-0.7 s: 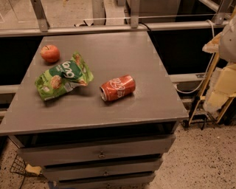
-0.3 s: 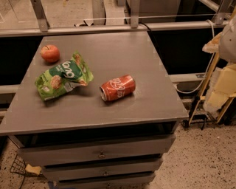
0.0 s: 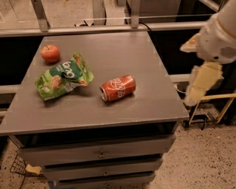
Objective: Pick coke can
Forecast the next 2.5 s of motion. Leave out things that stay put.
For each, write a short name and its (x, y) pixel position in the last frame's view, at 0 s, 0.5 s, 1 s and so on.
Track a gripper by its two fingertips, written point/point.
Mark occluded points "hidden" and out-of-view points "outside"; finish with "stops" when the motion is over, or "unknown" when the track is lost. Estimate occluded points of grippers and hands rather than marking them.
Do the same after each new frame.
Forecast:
red coke can: (118, 88) (118, 88) (118, 88) (119, 87) (121, 84) (124, 81)
robot gripper: (188, 103)/(181, 49) (159, 99)/(146, 53) (142, 101)/(125, 58) (134, 101)/(115, 64) (130, 96)/(117, 67) (127, 91)/(119, 71)

